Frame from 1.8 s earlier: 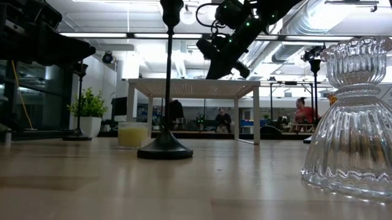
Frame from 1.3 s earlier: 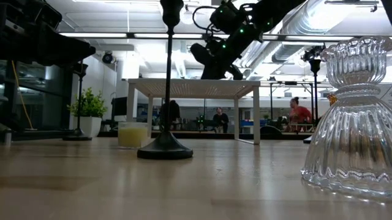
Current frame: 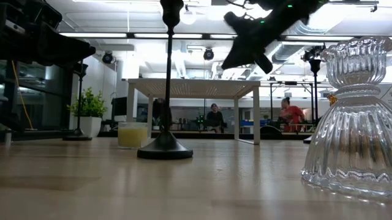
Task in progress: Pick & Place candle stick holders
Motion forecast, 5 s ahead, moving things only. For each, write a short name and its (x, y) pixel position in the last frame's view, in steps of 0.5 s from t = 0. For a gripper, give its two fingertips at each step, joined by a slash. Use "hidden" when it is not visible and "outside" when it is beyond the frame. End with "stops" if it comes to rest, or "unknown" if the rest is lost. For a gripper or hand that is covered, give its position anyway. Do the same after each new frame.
robot's left gripper: (94, 51)/(89, 47) (94, 51)/(89, 47) (94, 51)/(89, 47) (94, 51)/(89, 47) (94, 51)/(89, 47) (94, 51)/(89, 47) (94, 51)/(89, 47) (94, 51)/(89, 47) (92, 51)/(87, 46) (112, 81)/(113, 75) (120, 106)/(132, 90)
robot's right gripper: (221, 68)/(221, 68) (259, 67)/(259, 67) (294, 60)/(294, 60) (307, 52)/(307, 52) (320, 48)/(320, 48) stops

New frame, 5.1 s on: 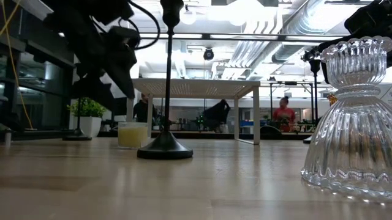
yellow candle in glass holder: (133, 135) (133, 135) (133, 135) (132, 135) (131, 135) (127, 135) (123, 135) (124, 115) (125, 87) (124, 50) (128, 38)
robot's left gripper: (121, 110)/(134, 95) (114, 126)/(126, 117) (114, 128)/(128, 120) (112, 129)/(125, 121) (111, 129)/(124, 121) (114, 127)/(120, 123) (115, 125)/(118, 123) (116, 124)/(116, 124) (125, 88)/(125, 88) (130, 41)/(130, 41) (139, 31)/(139, 31)

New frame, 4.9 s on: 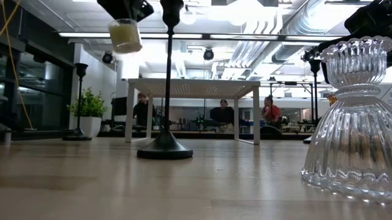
yellow candle in glass holder: (125, 36) (141, 43) (157, 69) (163, 72) (169, 76) (168, 75) (165, 76) (165, 80) hidden hidden hidden
robot's left gripper: (136, 32)/(136, 32) (150, 41)/(150, 41) (164, 65)/(164, 65) (172, 72)/(172, 72) (169, 70)/(168, 70) (164, 68)/(164, 68) (162, 75)/(162, 75) (162, 79)/(162, 79) (163, 82)/(163, 82) stops

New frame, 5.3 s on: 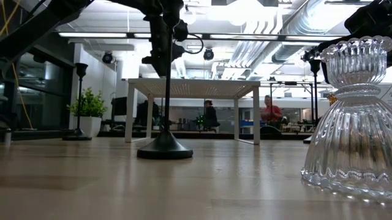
robot's left gripper: (163, 83)/(163, 82) (163, 83)/(163, 83) (162, 83)/(164, 82) (160, 77)/(164, 77) (157, 60)/(161, 60) (151, 44)/(155, 43) (116, 46)/(122, 46) (82, 35)/(90, 36) (76, 42)/(85, 41) (78, 45)/(89, 40) (75, 58)/(88, 55)

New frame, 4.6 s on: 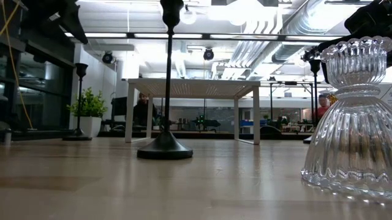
robot's left gripper: (76, 48)/(88, 43) (77, 58)/(89, 55) (86, 66)/(99, 64) (79, 79)/(93, 77) (70, 84)/(85, 82) (69, 80)/(84, 80) (73, 82)/(88, 82) (80, 83)/(86, 83) (83, 82)/(83, 82) (83, 85)/(83, 85) (81, 88)/(93, 88)

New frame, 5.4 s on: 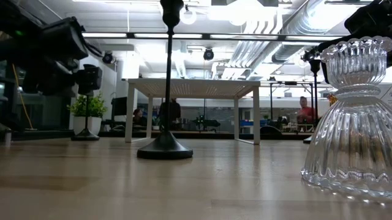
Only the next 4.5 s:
black metal candlestick holder: (86, 103) (86, 103) (86, 103) (87, 98) (94, 86) (101, 74) (115, 55) (134, 39) (162, 39) (166, 47)
robot's left gripper: (76, 93)/(93, 93) (82, 90)/(97, 91) (85, 89)/(92, 89) (89, 91)/(90, 91) (102, 85)/(102, 85) (115, 61)/(115, 61) (117, 41)/(118, 40) (148, 25)/(148, 24) (168, 31)/(168, 31) (174, 38)/(174, 38)

